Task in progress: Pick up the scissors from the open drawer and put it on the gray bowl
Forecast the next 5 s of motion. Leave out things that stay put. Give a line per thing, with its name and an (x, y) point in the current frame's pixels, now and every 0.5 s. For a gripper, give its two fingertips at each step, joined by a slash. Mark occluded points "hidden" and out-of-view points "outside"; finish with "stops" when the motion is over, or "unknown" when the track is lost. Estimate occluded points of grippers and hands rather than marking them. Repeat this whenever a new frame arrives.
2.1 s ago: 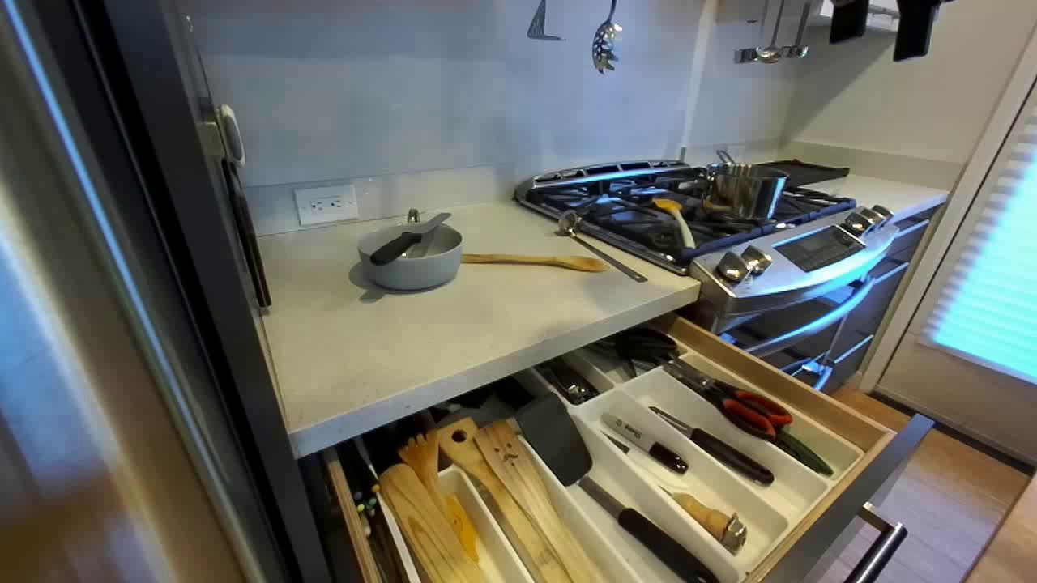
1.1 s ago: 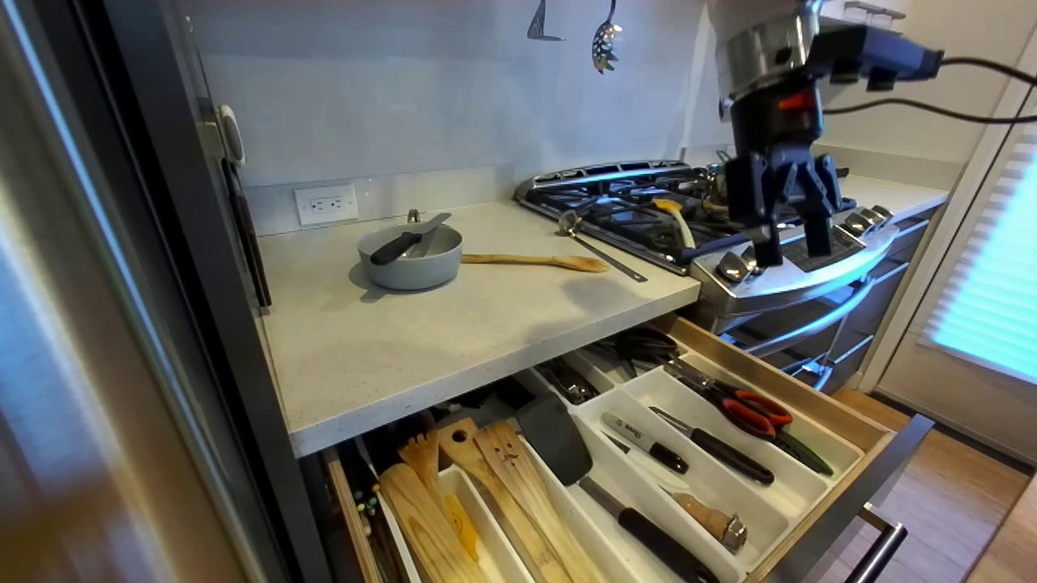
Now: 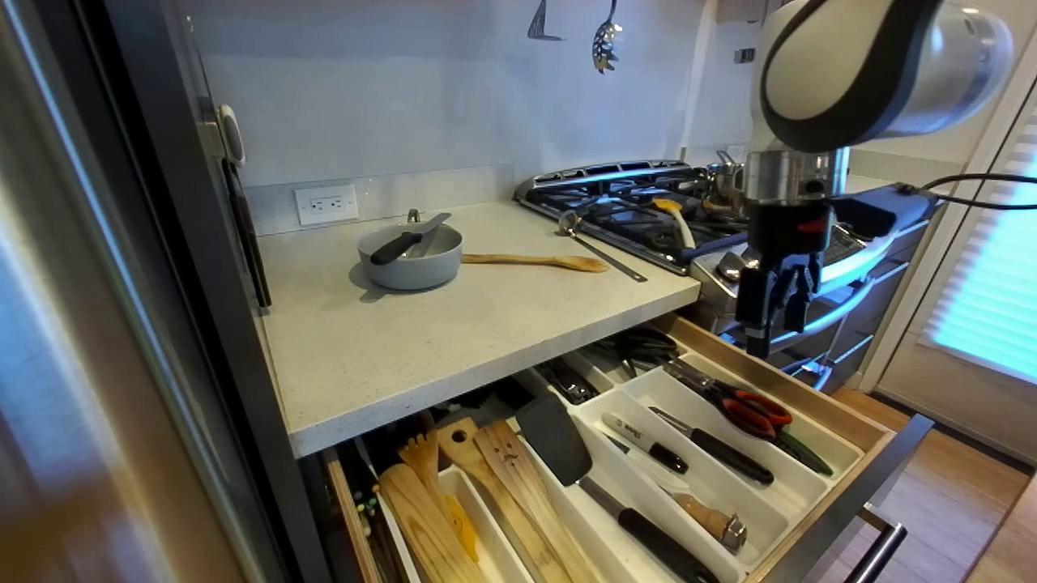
red-handled scissors: (737, 402) (737, 402) (737, 402) (737, 402) (737, 402) (737, 402) (737, 402) (737, 401) (738, 399) (727, 368) (692, 282)
gripper: (791, 332)/(759, 356) (788, 305)/(752, 319) (788, 304)/(753, 317) (809, 360)/(782, 381) (798, 356)/(771, 379) (772, 386)/(747, 407) (776, 404)/(754, 419) (764, 415)/(748, 424) (754, 413)/(745, 419) (782, 420)/(776, 425) (772, 323)/(772, 323)

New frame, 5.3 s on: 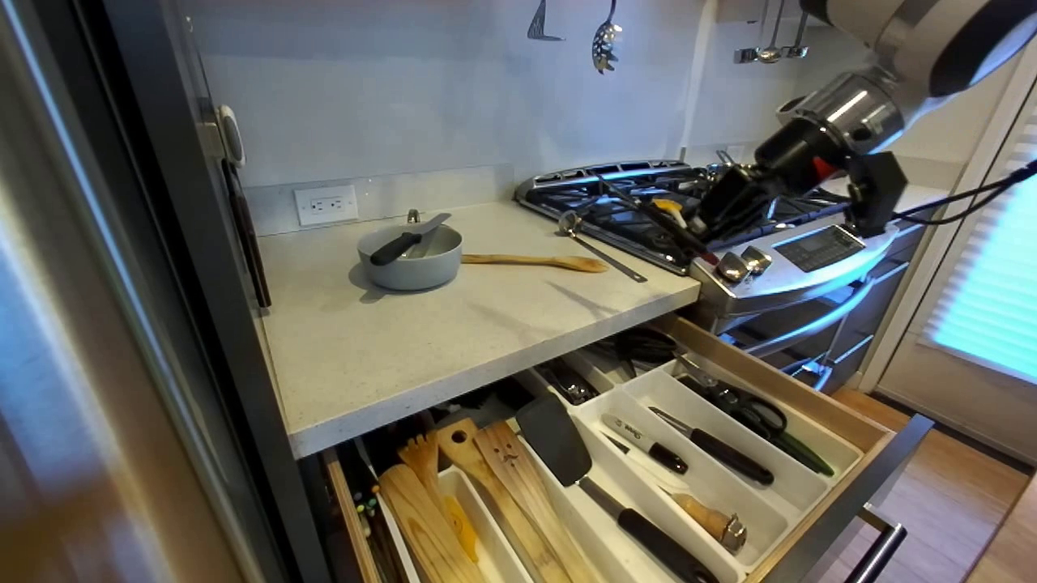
red-handled scissors: (669, 225) (623, 210) (541, 183) (501, 191) (460, 198) (429, 206) (435, 219) (434, 227) (420, 229) (413, 235) (410, 239)
gripper: (685, 256)/(680, 251) (637, 237)/(631, 229) (549, 203)/(537, 193) (467, 201)/(453, 190) (455, 236)/(441, 225) (434, 212)/(420, 200) (452, 242)/(437, 233) (443, 236)/(427, 231) (432, 237)/(415, 233) (424, 244)/(407, 240) (423, 249)/(407, 245)

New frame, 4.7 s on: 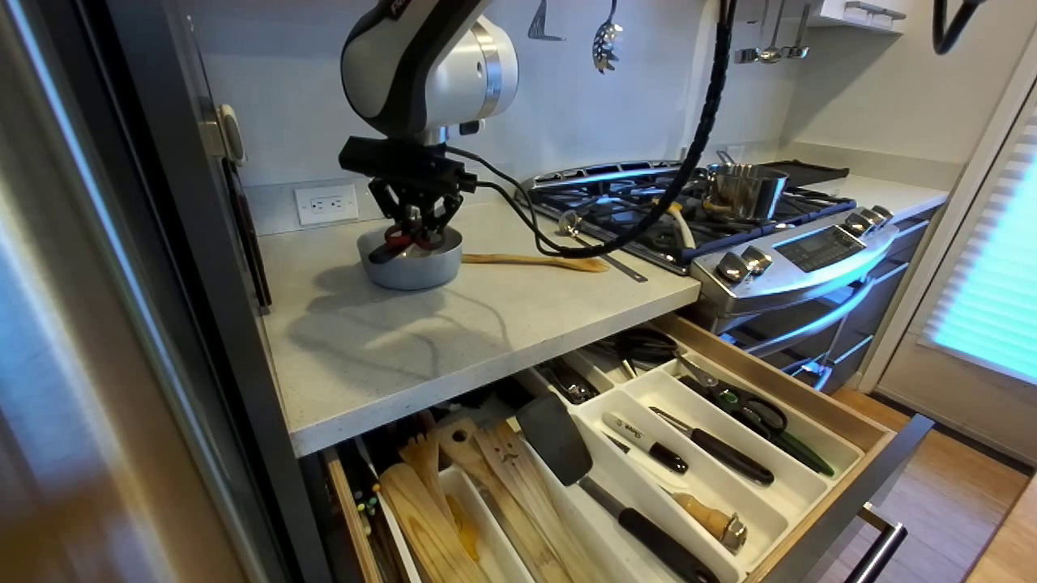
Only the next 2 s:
gripper: (424, 246)/(408, 242) (424, 248)/(402, 244) (430, 212)/(379, 199) (437, 179)/(375, 170) (482, 165)/(422, 162)

